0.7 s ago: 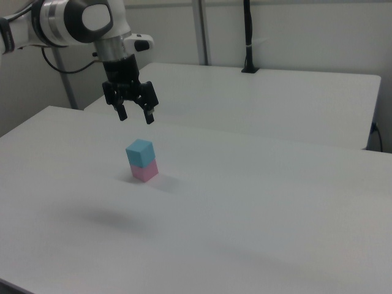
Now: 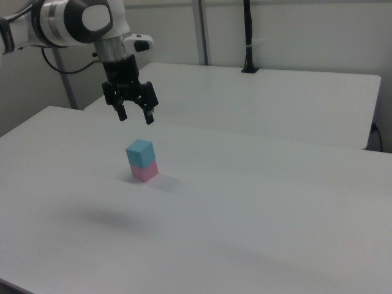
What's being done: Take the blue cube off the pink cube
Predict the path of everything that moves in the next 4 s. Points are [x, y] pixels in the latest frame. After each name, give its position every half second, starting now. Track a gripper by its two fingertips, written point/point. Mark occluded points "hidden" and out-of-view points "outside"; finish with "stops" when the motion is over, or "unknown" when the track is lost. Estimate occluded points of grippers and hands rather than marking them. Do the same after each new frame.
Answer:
blue cube: [140, 153] [140, 153] [140, 153] [140, 153] [161, 159] [184, 165] [199, 174] [205, 181] [205, 181]
gripper: [151, 123]/[127, 120] [147, 127]/[123, 122] [144, 142]/[123, 136] [147, 153]/[128, 148] [146, 158]/[133, 154] [183, 157]/[170, 154] [213, 186]/[197, 182] [200, 154]/[177, 150] [155, 126]/[132, 122]

